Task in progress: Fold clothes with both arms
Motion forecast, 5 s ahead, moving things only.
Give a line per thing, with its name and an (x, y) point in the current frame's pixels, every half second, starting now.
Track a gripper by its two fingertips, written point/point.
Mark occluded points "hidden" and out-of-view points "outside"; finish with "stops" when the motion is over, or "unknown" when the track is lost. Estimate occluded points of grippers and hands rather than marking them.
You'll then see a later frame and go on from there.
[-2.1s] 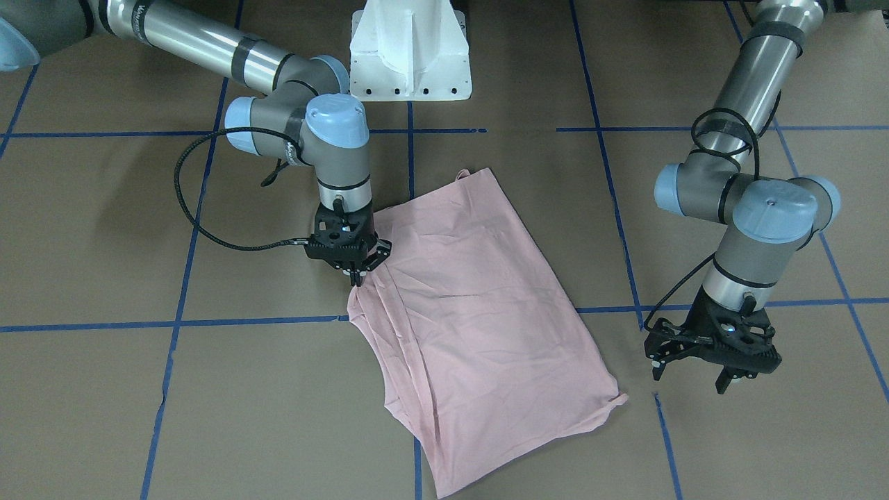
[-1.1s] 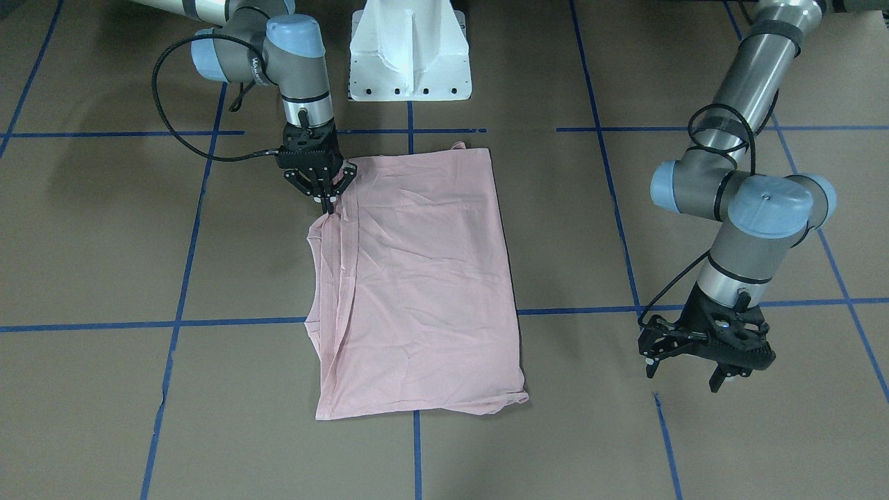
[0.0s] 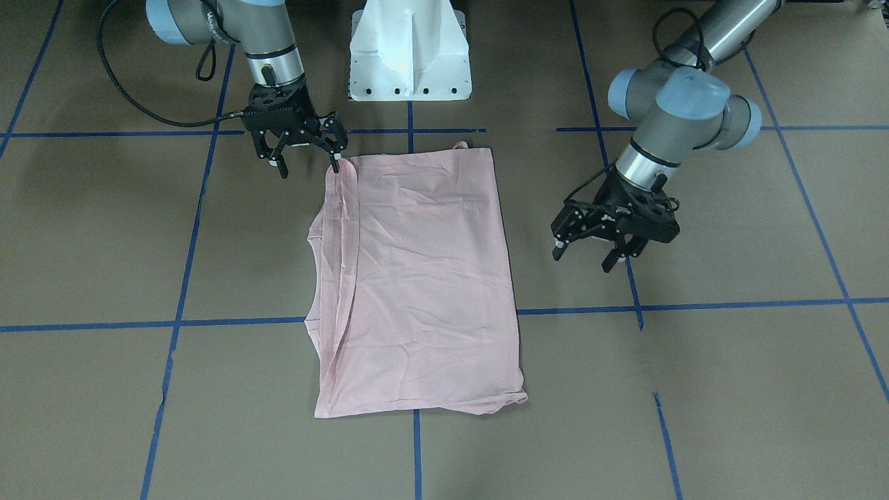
robot's left gripper: (603, 273)/(557, 261) (543, 198)/(504, 195) (523, 188)/(497, 191) (514, 176)/(489, 180) (493, 156)/(474, 159) (486, 154)/(474, 156) (490, 157)/(474, 160) (488, 159)/(478, 161) stops
robot's right gripper: (336, 173)/(289, 178) (336, 172)/(289, 177) (336, 172)/(289, 177) (335, 174)/(288, 178) (335, 174)/(288, 179) (335, 173)/(288, 178) (335, 174)/(288, 178) (336, 173)/(289, 178) (348, 166)/(305, 168) (369, 159)/(336, 156) (380, 169)/(346, 162)

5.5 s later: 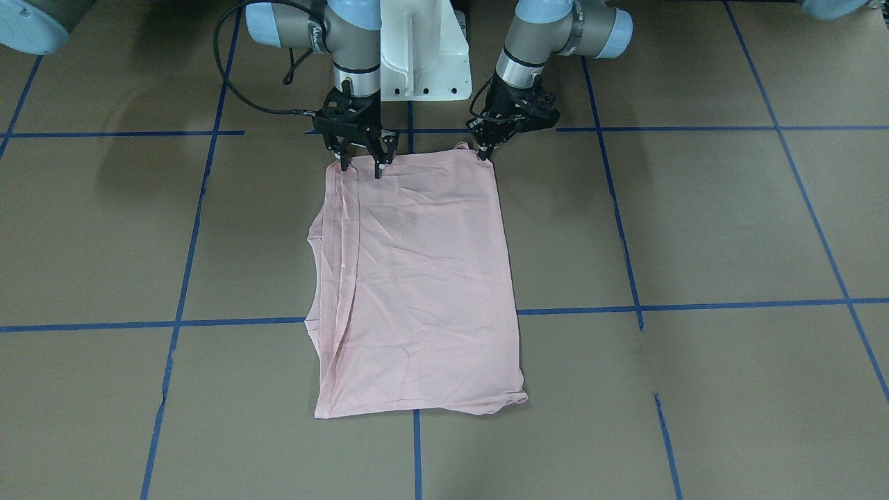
pink shirt: (417, 285) (417, 285) (417, 285) (417, 285) (416, 254) (414, 180) (416, 182) (418, 211) (419, 227) stops
robot's left gripper: (482, 160)/(482, 160) (482, 160)/(481, 160) (482, 160)/(481, 160) (482, 160)/(481, 160) (480, 140)/(480, 140) (489, 46)/(488, 46) (492, 69)/(492, 69) (499, 160)/(498, 160) (516, 233)/(515, 233) (571, 274)/(540, 272) (587, 264)/(534, 256)
robot's right gripper: (378, 177)/(347, 170) (376, 180)/(347, 173) (377, 178)/(364, 174) (375, 176)/(374, 176) (373, 161)/(372, 161) (341, 76)/(340, 76) (346, 92)/(345, 91) (361, 183)/(360, 183) (370, 245)/(369, 245) (375, 282)/(353, 279) (395, 267)/(342, 264)

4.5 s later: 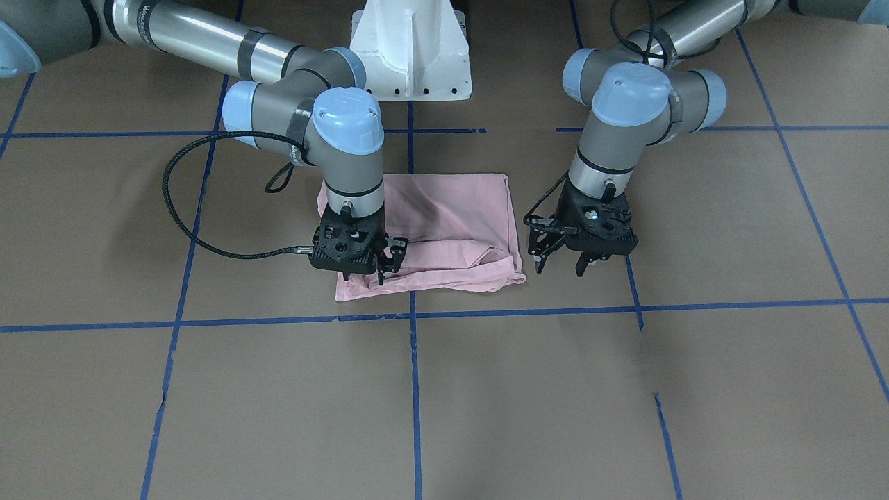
robot's left gripper: (574, 274)/(540, 271) (587, 263)/(534, 255) (617, 242)/(560, 231) (751, 238)/(687, 221) (839, 220)/(778, 213) outside outside outside stops
robot's right gripper: (378, 282)/(352, 278) (393, 266)/(340, 263) (322, 248)/(262, 250) (142, 241)/(72, 253) outside outside outside stops

